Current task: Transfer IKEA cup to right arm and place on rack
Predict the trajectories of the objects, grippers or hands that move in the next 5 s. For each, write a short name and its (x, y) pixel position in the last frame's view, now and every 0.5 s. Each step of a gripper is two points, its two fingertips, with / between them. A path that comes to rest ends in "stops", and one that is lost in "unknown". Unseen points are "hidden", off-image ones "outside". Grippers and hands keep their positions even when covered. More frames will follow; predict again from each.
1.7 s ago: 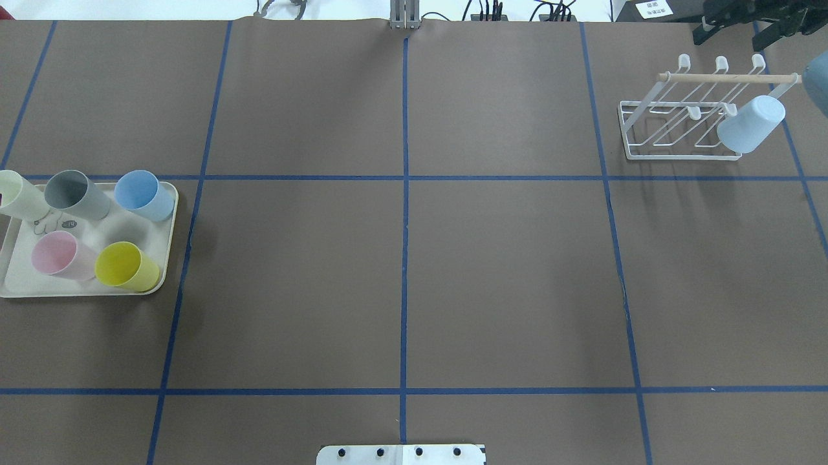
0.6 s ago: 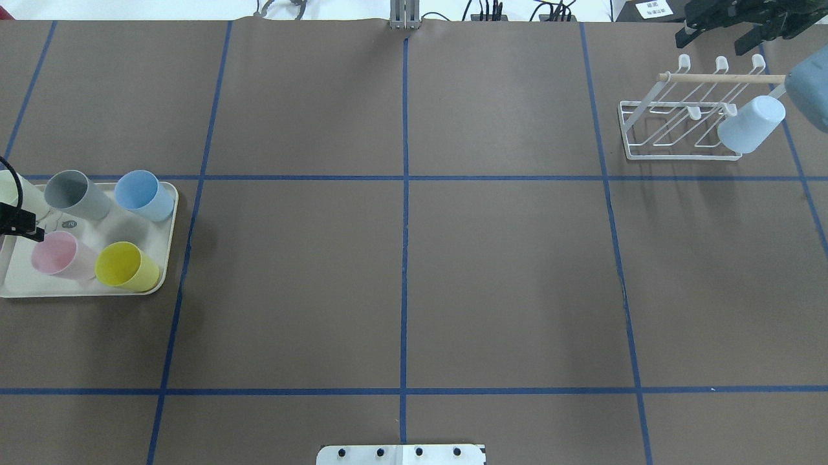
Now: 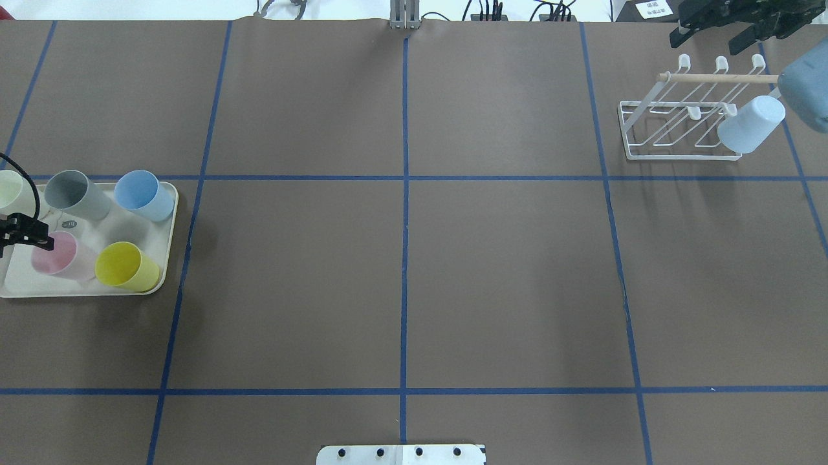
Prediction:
pink cup: (63, 257) (63, 257) (63, 257) (54, 255) (33, 250) (13, 245) (0, 242) hidden hidden (78, 13) (175, 24)
robot's left gripper: (3, 251)/(51, 245) (13, 253)/(54, 248) (22, 253)/(56, 249) (44, 249)/(50, 248) (40, 249)/(42, 249) outside outside outside outside (37, 10)/(40, 9) (151, 35)/(153, 33)
robot's right gripper: (672, 43)/(726, 49) (672, 44)/(726, 49) (672, 44)/(726, 50) (672, 44)/(727, 50) (671, 44)/(725, 50) (670, 45)/(724, 51) (668, 47)/(722, 53) (668, 47)/(722, 53) (672, 36)/(729, 40) (655, 2)/(706, 23) (618, 2)/(655, 42)

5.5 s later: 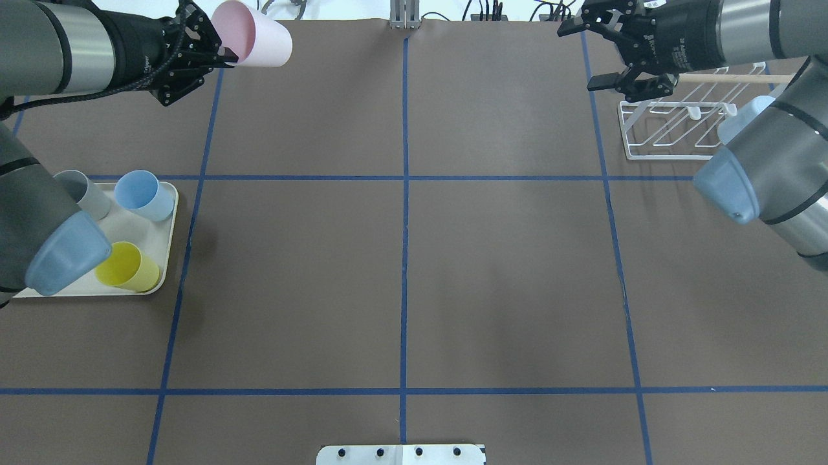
pink cup: (252, 35) (300, 49) (304, 60) (304, 83) (313, 103) (322, 124) (341, 140) (362, 156) (377, 169) (387, 175) (390, 178)
robot's left gripper: (233, 60)/(234, 58) (286, 79)/(286, 77) (288, 78)/(287, 75) (296, 138)/(296, 135) (307, 152)/(305, 148) (312, 160)/(311, 157) (331, 184)/(331, 181) (354, 197)/(353, 194) (365, 206)/(365, 202) (374, 211)/(373, 208) (378, 214)/(378, 211)
robot's right gripper: (562, 30)/(589, 79) (516, 51)/(535, 107) (502, 68)/(514, 127) (480, 104)/(491, 159) (457, 141)/(464, 192) (457, 141)/(456, 194) (444, 143)/(441, 197) (440, 146)/(438, 199) (434, 149)/(432, 202) (428, 153)/(426, 206) (427, 152)/(425, 205)

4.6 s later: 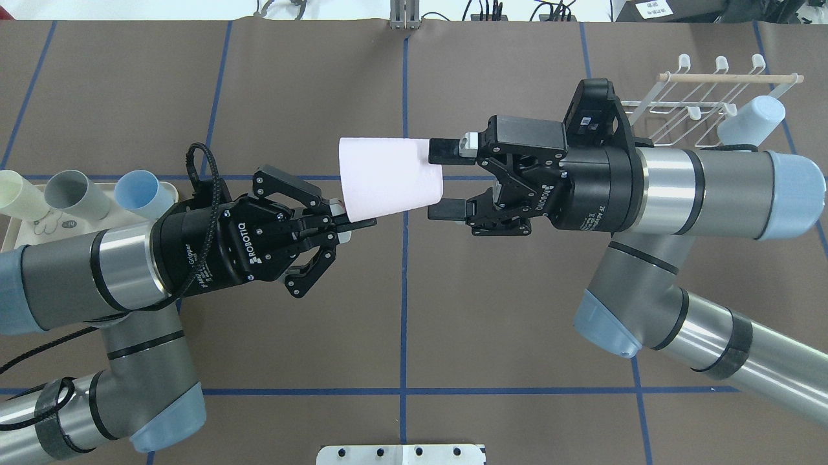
pink cup: (389, 177) (391, 178) (392, 180) (395, 181) (396, 183) (397, 185) (396, 186) (395, 186) (398, 184) (431, 157) (469, 124)
robot's left gripper: (377, 213)/(376, 210) (379, 215)/(378, 212) (379, 215)/(379, 212) (382, 218)/(382, 214) (383, 219)/(383, 216) (384, 221)/(383, 218) (385, 222)/(384, 219) (385, 241)/(377, 202) (377, 261)/(359, 181) (367, 238)/(346, 159) (361, 222)/(349, 163)
robot's right gripper: (427, 153)/(426, 206) (426, 152)/(425, 205) (426, 150)/(425, 203) (423, 149)/(423, 200) (422, 145)/(421, 194) (421, 145)/(420, 194) (420, 148)/(419, 193) (416, 151)/(416, 190) (418, 150)/(418, 189) (446, 128)/(445, 165) (486, 98)/(488, 131)

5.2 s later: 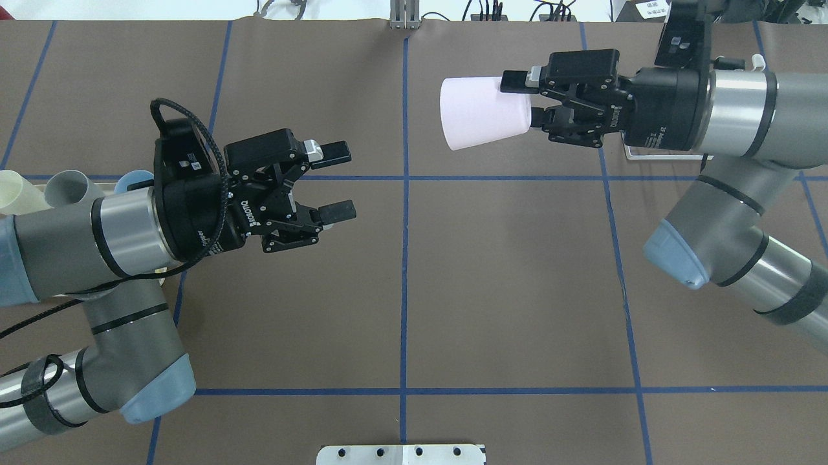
pink cup: (485, 111) (547, 78) (610, 55) (693, 68) (736, 79) (745, 98) (748, 95) (750, 85) (750, 81) (749, 85) (744, 92)
robot's left gripper: (353, 201)/(349, 150) (285, 140)/(311, 108) (196, 110)/(236, 93) (108, 115)/(154, 110) (52, 125)/(103, 126) (30, 126)/(82, 128) stops
robot's right gripper: (500, 82)/(506, 113) (550, 48)/(567, 72) (618, 29)/(643, 43) (685, 47)/(719, 51) (727, 67)/(766, 64) (728, 84)/(767, 78) (731, 84)/(767, 77) (734, 70)/(769, 63) (734, 67)/(769, 60) (731, 76)/(765, 69) (726, 81)/(760, 74)

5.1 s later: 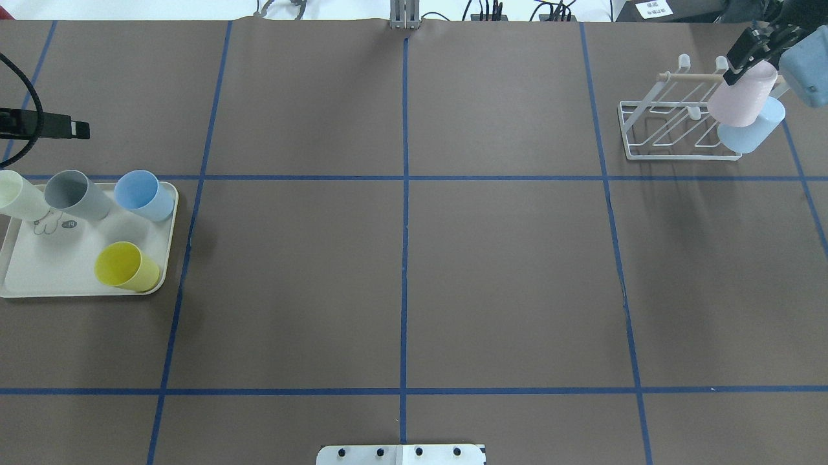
pink cup: (743, 93) (743, 94) (744, 94) (743, 94) (741, 92) (740, 89) (739, 92) (735, 95) (732, 98) (731, 102) (731, 107)
robot's right gripper: (726, 81)/(760, 74) (727, 82)/(760, 75) (727, 82)/(760, 75) (727, 82)/(760, 74) (726, 80)/(759, 73) (724, 78)/(757, 71) (723, 80)/(756, 73) (720, 84)/(752, 76) (717, 85)/(748, 77) (714, 91)/(746, 83) (717, 95)/(748, 88)

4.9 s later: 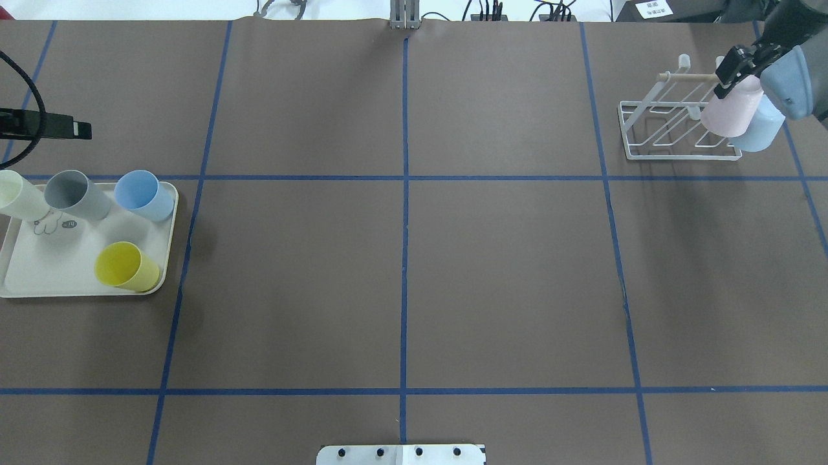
pink cup: (731, 106) (734, 111) (735, 112) (735, 112) (734, 114) (723, 122) stops
robot's left gripper: (36, 129)/(88, 131) (37, 130)/(88, 131) (37, 129)/(89, 131) (38, 129)/(89, 131) (38, 129)/(89, 131) (38, 130)/(89, 131) (37, 130)/(89, 132) (35, 141)/(85, 143) (8, 177)/(60, 182) (3, 201)/(58, 199) (44, 232)/(97, 224)
robot's right gripper: (716, 95)/(748, 87) (720, 99)/(751, 91) (721, 101)/(751, 93) (722, 102)/(753, 94) (721, 104)/(751, 96) (717, 103)/(754, 94) (717, 97)/(761, 85) (727, 63)/(772, 54) (729, 43)/(776, 35) (718, 30)/(770, 29) (689, 38)/(743, 40)

